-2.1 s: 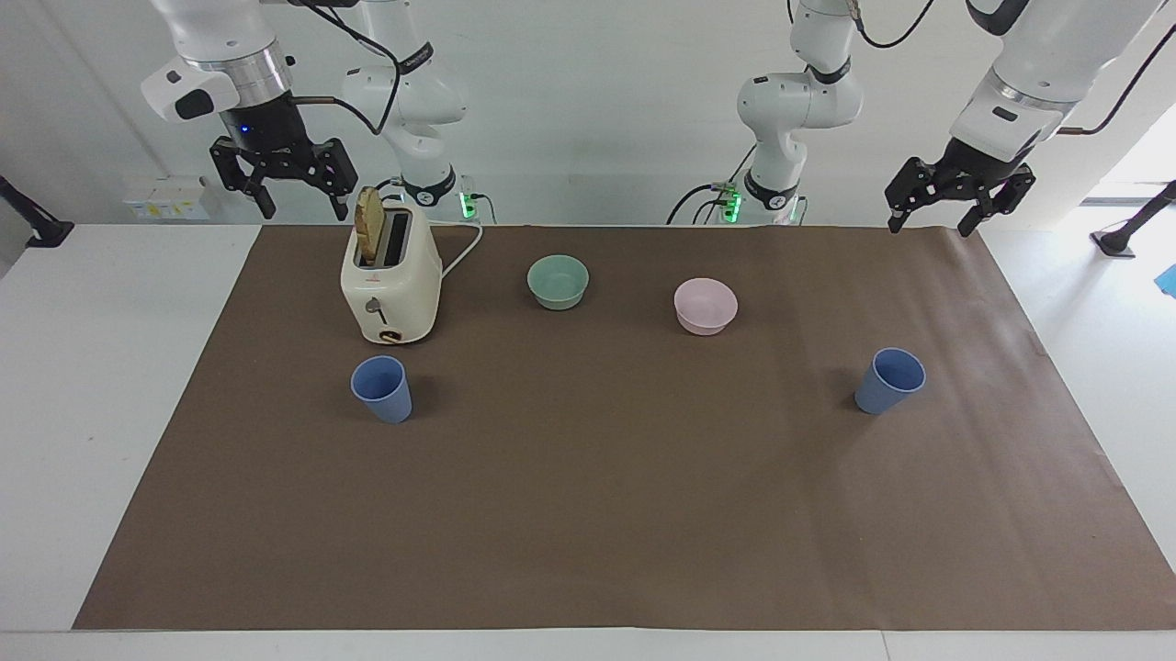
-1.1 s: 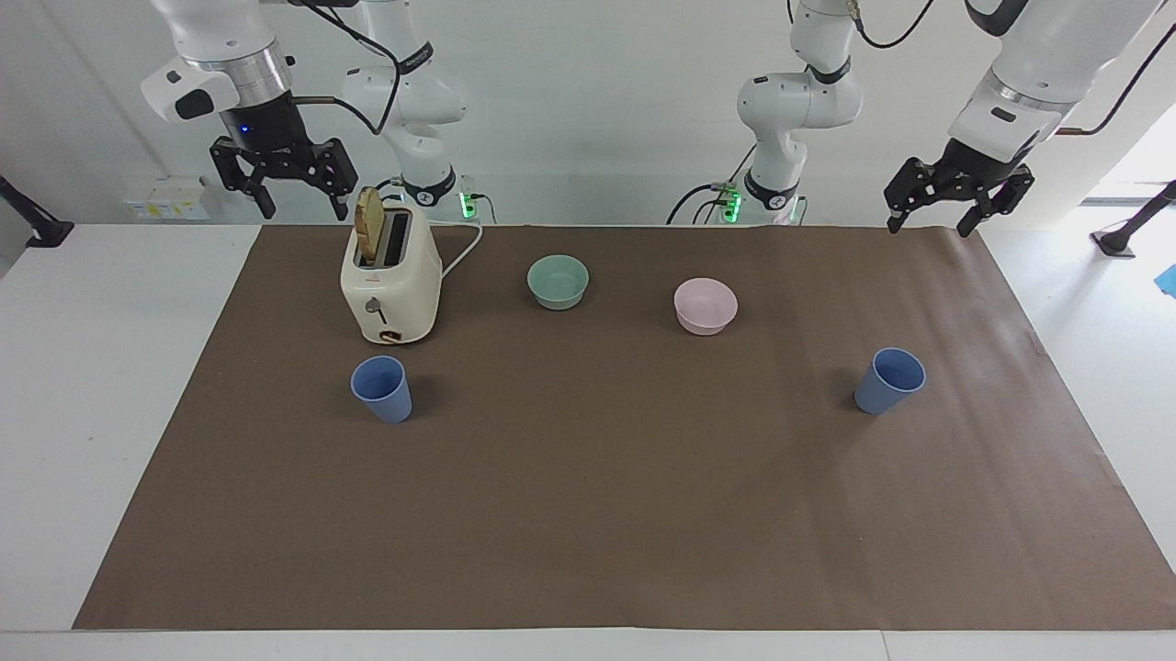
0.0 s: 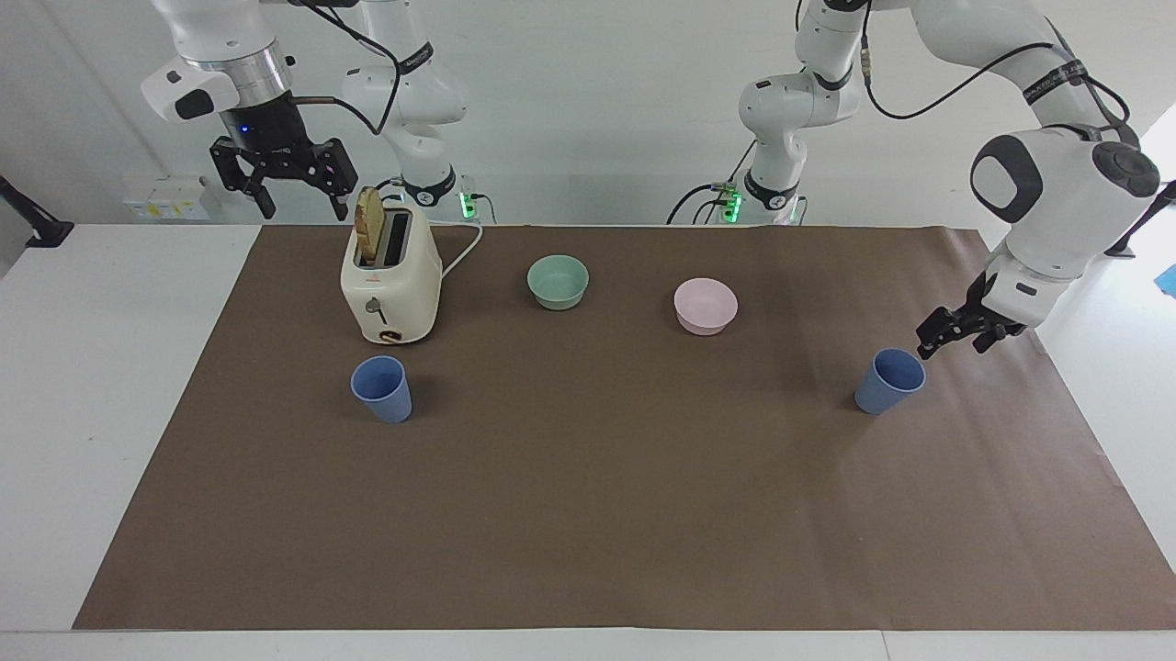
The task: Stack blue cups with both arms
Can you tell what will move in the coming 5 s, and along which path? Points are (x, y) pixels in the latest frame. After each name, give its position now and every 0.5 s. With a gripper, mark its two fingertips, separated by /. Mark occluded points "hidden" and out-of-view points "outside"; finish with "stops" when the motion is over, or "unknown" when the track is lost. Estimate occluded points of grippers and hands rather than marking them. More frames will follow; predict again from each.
blue cup: (889, 380) (889, 380) (889, 380) (892, 387) (859, 379) (677, 356) (628, 369) (625, 373) stops
robot's left gripper: (928, 354)/(980, 348) (910, 377)/(958, 370) (903, 380)/(934, 375) (921, 385)/(923, 384) (849, 371)/(851, 371) (687, 351)/(689, 351) (649, 367)/(651, 367) (645, 374)/(648, 374) (643, 378)/(651, 377) (674, 368)/(723, 360) (774, 340)/(830, 336)

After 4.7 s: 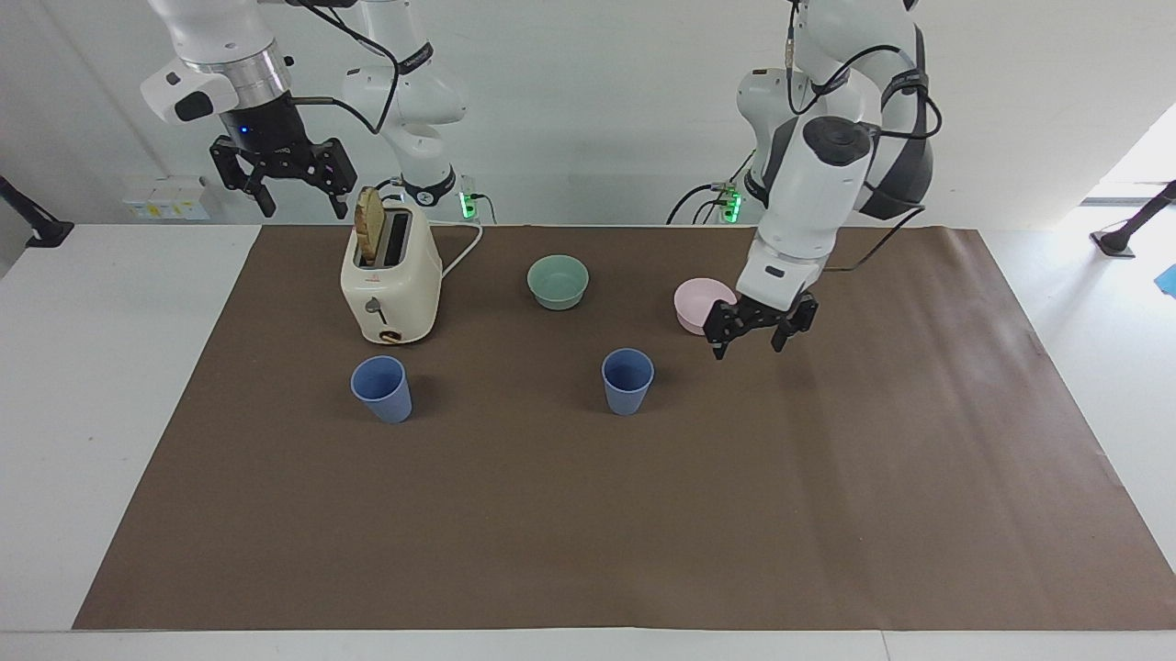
blue cup: (382, 387) (382, 387) (382, 387) (382, 387) (382, 387) (382, 387) (382, 387) (382, 387) (382, 386) (419, 374) (491, 351)
robot's left gripper: (719, 357)/(773, 350) (803, 332)/(861, 332) (857, 305)/(918, 308) (882, 252)/(947, 256) (889, 234)/(955, 236) (893, 220)/(959, 222) stops
robot's right gripper: (274, 213)/(341, 215) (272, 212)/(339, 214) (279, 229)/(343, 232) (286, 288)/(342, 293) (304, 339)/(357, 344) (316, 358)/(367, 362) (328, 373)/(379, 376) (346, 385)/(377, 387) (362, 387)/(364, 387) (395, 374)/(397, 374) (463, 348)/(465, 348)

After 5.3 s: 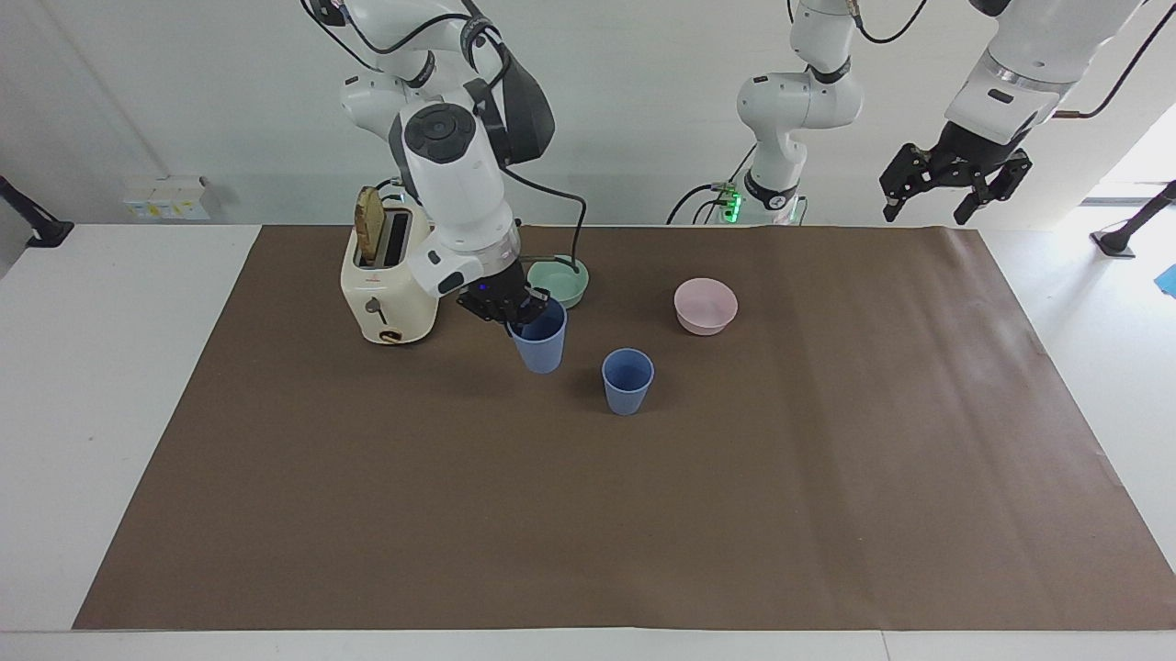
blue cup: (538, 336) (596, 322) (620, 337) (627, 354) (626, 356) (624, 360) (625, 368) stops
robot's right gripper: (515, 332)/(518, 332) (571, 321)/(574, 321) (594, 338)/(596, 337) (603, 355)/(605, 355) (602, 357)/(605, 357) (598, 360)/(601, 360) (584, 361)/(614, 360) (565, 361)/(618, 360) (513, 344)/(570, 347) (415, 299)/(477, 301) (329, 269)/(396, 271)

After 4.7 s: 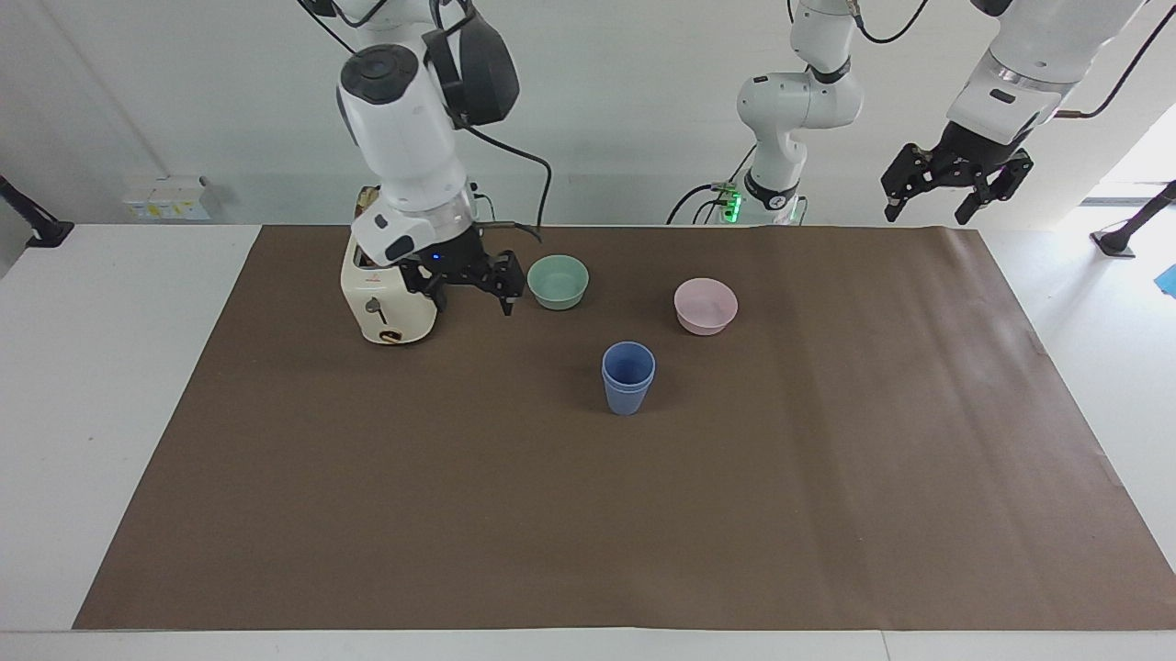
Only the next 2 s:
robot's right gripper: (376, 283)/(439, 285) (320, 267)/(388, 270) (300, 245)/(367, 250) (285, 238)/(351, 245) (286, 232)/(353, 238)

